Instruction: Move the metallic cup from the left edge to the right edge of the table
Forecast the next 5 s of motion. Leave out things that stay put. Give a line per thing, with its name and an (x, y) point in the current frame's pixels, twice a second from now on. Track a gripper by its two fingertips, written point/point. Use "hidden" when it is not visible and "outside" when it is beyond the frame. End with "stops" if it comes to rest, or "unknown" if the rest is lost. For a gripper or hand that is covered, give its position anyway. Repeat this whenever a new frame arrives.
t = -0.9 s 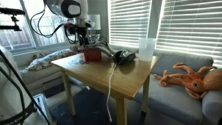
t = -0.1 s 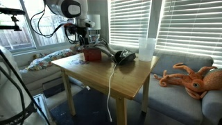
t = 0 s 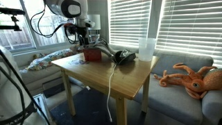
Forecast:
metallic cup: (95, 41) (95, 41) hidden (95, 41) (95, 41) (95, 41) (95, 41) (94, 40) (95, 36) (99, 30) (112, 22)
gripper: (86, 50)/(82, 46) (90, 44)/(85, 40) (94, 34)/(88, 32) (94, 32)/(88, 32) (95, 32)/(89, 31) (98, 36)/(93, 34) (99, 38)/(95, 36) (98, 39)/(97, 38) (98, 37)/(98, 37) (101, 27)/(101, 27) (114, 18)/(114, 17)

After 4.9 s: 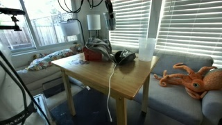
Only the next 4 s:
metallic cup: (110, 21) (122, 25) (129, 33) (136, 41) (141, 48) (142, 55) (141, 56) stops
gripper: (113, 18)/(112, 18) (124, 22)/(124, 22) (130, 33)/(130, 32) (136, 39)/(136, 38) (138, 47)/(138, 46) (139, 54)/(140, 54) (136, 53)/(137, 52) (133, 49)/(136, 44) (122, 32)/(125, 26)

